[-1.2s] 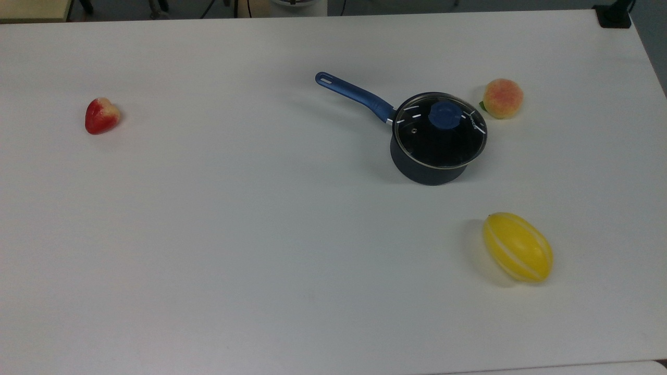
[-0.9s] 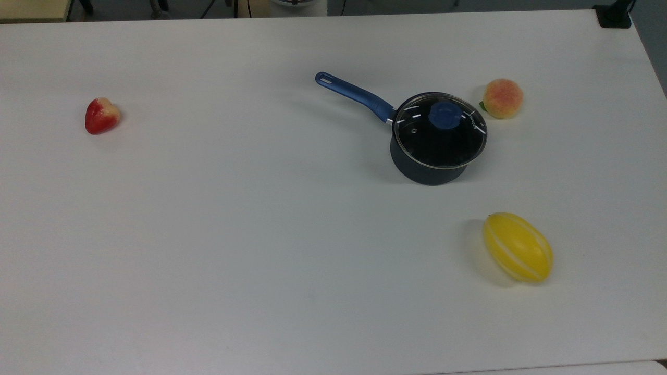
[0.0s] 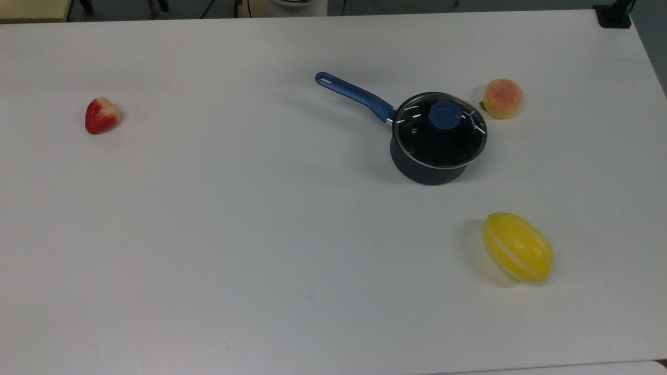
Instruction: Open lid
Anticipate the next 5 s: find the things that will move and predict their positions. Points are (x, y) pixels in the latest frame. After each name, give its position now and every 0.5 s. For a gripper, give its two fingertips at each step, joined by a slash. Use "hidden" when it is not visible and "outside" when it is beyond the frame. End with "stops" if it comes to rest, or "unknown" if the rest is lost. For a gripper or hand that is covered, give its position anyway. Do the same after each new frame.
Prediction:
glass lid with blue knob: (440, 130) (440, 130) (440, 130) (440, 130) (440, 130) (440, 130) (440, 130) (440, 130) (433, 124) (396, 98) (321, 67)
gripper: outside outside (383, 45)/(440, 52) (405, 92)/(458, 100) (412, 106)/(463, 114) (413, 113)/(462, 121) (419, 113)/(466, 119) (425, 117)/(457, 121) (424, 115)/(458, 119) (383, 80)/(420, 82) (281, 39)/(320, 36)

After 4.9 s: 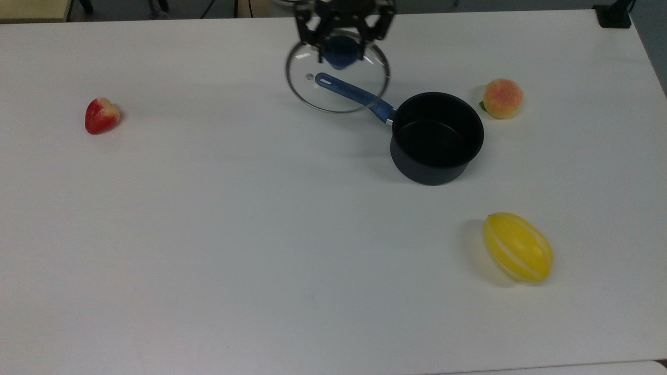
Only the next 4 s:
glass lid with blue knob: (338, 72) (265, 51) (227, 51) (236, 85) (257, 100) stops
gripper: (308, 50)/(347, 49) (218, 19)/(256, 14) (191, 29)/(224, 23) (206, 64)/(236, 60) (228, 78)/(257, 74) (221, 77)/(262, 72) (188, 64)/(238, 63) (183, 11)/(240, 19) outside

